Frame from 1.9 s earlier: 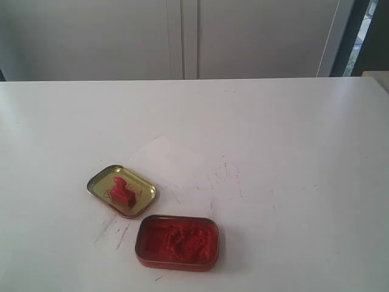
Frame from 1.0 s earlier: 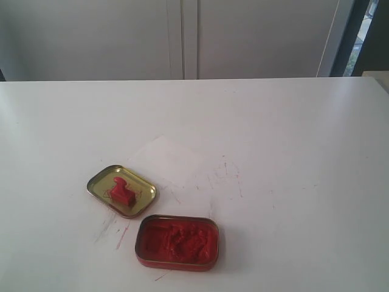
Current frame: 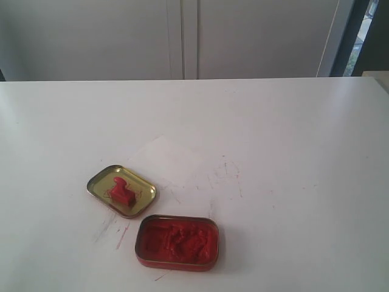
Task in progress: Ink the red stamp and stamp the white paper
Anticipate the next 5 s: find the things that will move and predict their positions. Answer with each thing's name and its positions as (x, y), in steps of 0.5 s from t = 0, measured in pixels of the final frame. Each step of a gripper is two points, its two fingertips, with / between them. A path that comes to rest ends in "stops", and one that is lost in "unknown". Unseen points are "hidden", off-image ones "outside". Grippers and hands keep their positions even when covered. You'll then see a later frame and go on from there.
robot's left gripper: outside outside outside outside outside outside outside outside (44, 152)/(46, 152) (85, 157)/(87, 157) (105, 158)/(106, 159)

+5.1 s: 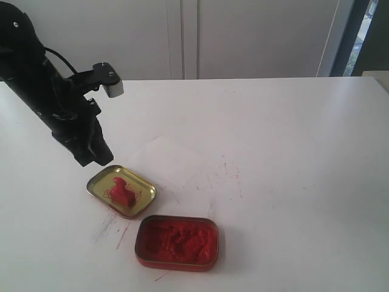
red stamp: (122, 192) (122, 192) (122, 192) (122, 192) (122, 192) (122, 192) (122, 192) (122, 192) (123, 192) (123, 183) (122, 173)
robot's left gripper: (107, 160)/(108, 161) (108, 159)/(108, 161) (105, 164)/(105, 166) (114, 163)/(113, 165) (121, 157)/(109, 175) (122, 173)/(111, 190) (129, 179)/(119, 196) (130, 185)/(120, 201) (130, 185)/(122, 198) (129, 187)/(124, 196) (128, 172)/(122, 181)

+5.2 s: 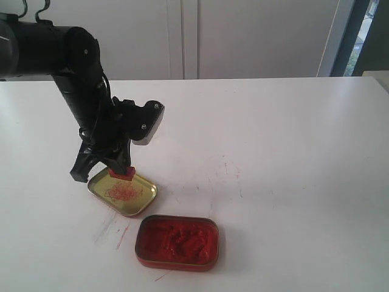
red stamp: (122, 169) (119, 167) (152, 188) (172, 206) (180, 226) (181, 236) (183, 237) (184, 240) (185, 242) stops
robot's left gripper: (126, 163)/(122, 173) (123, 162)/(123, 171) (156, 182)/(156, 193) (175, 199)/(176, 211) (184, 219)/(185, 231) (184, 230)/(185, 243) (189, 229)/(190, 241) (189, 233)/(191, 246) (191, 238)/(192, 250) stops

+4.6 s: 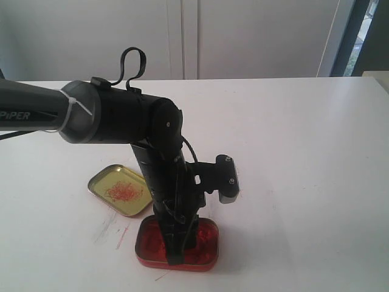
red stamp: (185, 243) (185, 243) (185, 243) (181, 243) (181, 233) (181, 232) (186, 221) (199, 196) (167, 167) (151, 151) (150, 142)
red ink paste tin: (177, 243) (177, 243) (176, 243) (173, 244) (173, 236) (174, 242) stops
robot's left gripper: (192, 240)/(193, 252) (192, 240)/(194, 252) (191, 241)/(193, 253) (188, 233)/(190, 245) (186, 225)/(187, 237) (187, 224)/(188, 236) (192, 215)/(193, 227) (199, 187)/(202, 198) (166, 159)/(170, 167) (149, 143)/(154, 149) (160, 133)/(167, 137)

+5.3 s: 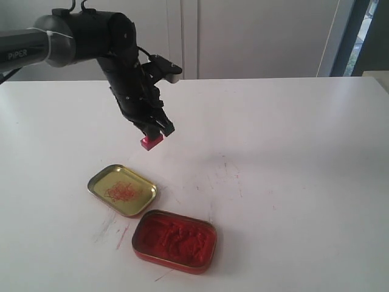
red stamp: (151, 138) (158, 143) (162, 151) (163, 152) (163, 154) (163, 153) (164, 153) (166, 156) stops
robot's left gripper: (152, 132)/(158, 136) (158, 136)/(166, 139) (168, 142)/(176, 146) (165, 147)/(173, 150) (163, 149)/(171, 152) (163, 147)/(171, 150) (164, 150)/(172, 153) (166, 153)/(173, 156) (166, 156)/(173, 159) stops

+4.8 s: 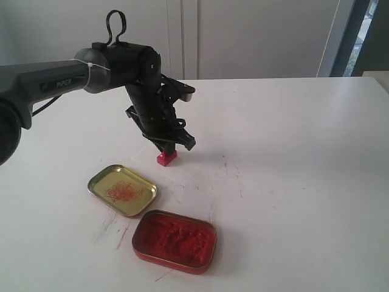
red stamp: (167, 155) (167, 155) (167, 155) (167, 155) (167, 155) (166, 156) (164, 156) (165, 154) (167, 150) (168, 145) (183, 145)
robot's left gripper: (166, 156)/(173, 159) (166, 156)/(173, 159) (166, 156)/(173, 160) (166, 158)/(173, 161) (166, 154)/(173, 157) (165, 151)/(172, 154) (164, 151)/(172, 154) (164, 149)/(172, 152) (163, 135)/(171, 138) (163, 135)/(171, 138) (181, 139)/(189, 141)

